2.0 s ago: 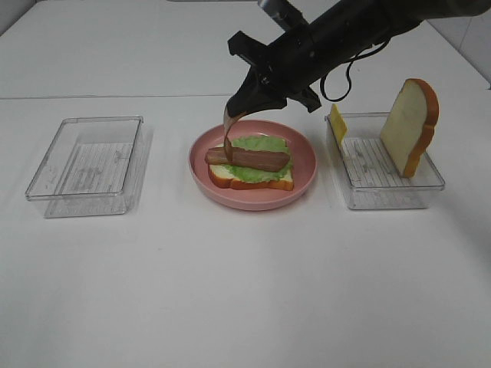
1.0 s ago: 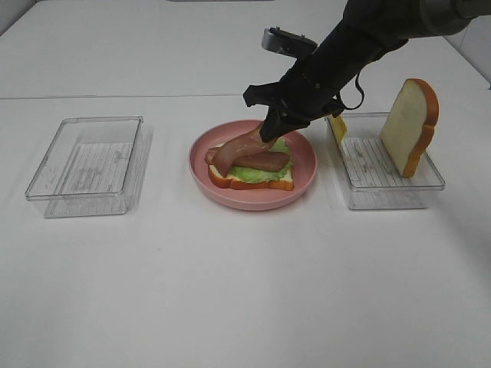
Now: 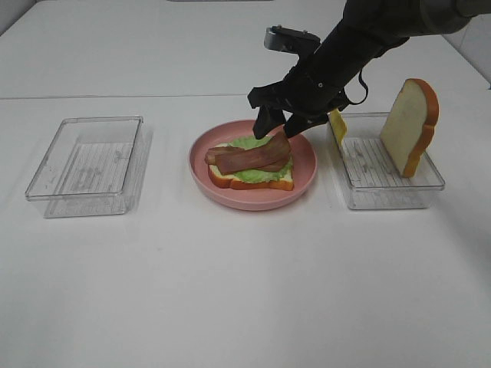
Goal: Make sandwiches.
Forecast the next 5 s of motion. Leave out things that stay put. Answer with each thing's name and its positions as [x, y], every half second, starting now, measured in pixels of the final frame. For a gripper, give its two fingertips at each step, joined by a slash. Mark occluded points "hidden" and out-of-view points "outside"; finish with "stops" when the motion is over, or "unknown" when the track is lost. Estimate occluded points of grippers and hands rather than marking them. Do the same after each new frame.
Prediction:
yellow cheese slice: [338, 126] [338, 126] [338, 126] [338, 126] [338, 126] [338, 126] [338, 126] [338, 126] [341, 112] [346, 74] [299, 64]
black robot gripper: [257, 138]/[288, 137] [245, 127]/[299, 128] [266, 86]/[329, 88] [289, 102]/[352, 98] [303, 112]/[364, 115] [304, 124]/[364, 128] [312, 127]/[355, 130] [325, 128]/[345, 129] [337, 110]/[342, 108] [343, 62]/[348, 60] [299, 48]/[303, 53]

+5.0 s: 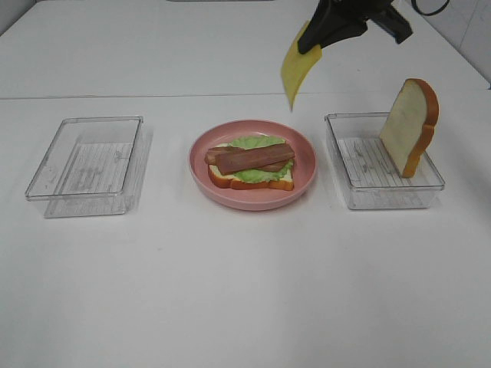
yellow cheese slice: [299, 64] [254, 80] [221, 129] [228, 141] [239, 149] [248, 155] stops
black robot gripper: [299, 48]/[303, 53] [254, 67]/[258, 72] [219, 116]/[223, 121] [227, 129]/[234, 134] [240, 134]/[257, 140] [260, 129]/[287, 136] [304, 82]/[350, 90] [348, 35]/[413, 44] [386, 55]/[453, 64] [388, 96]/[443, 101] [402, 109]/[429, 106]

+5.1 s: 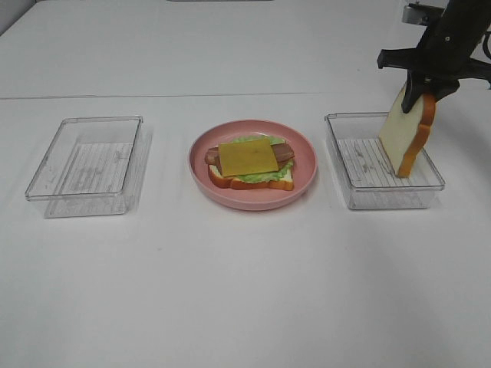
white bread slice: [407, 127] [411, 126] [434, 46] [394, 71] [348, 90] [298, 105] [247, 121] [237, 135] [239, 147] [247, 153] [249, 154]
black robot gripper: [405, 112]/[427, 107] [409, 110]/[430, 106] [435, 25]/[456, 21] [398, 51]/[415, 55] [353, 71]/[369, 79] [304, 88]/[318, 97] [255, 105]/[267, 115] [245, 119]/[258, 130] [245, 130]/[263, 142] [242, 129]/[287, 149] [307, 108]/[361, 120]

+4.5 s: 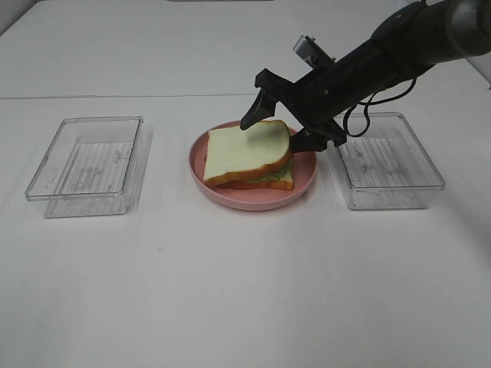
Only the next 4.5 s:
black robot gripper: [242, 129]/[287, 149] [307, 108]/[361, 120] [373, 88]/[435, 91] [400, 90]/[467, 91] outside outside outside outside outside outside

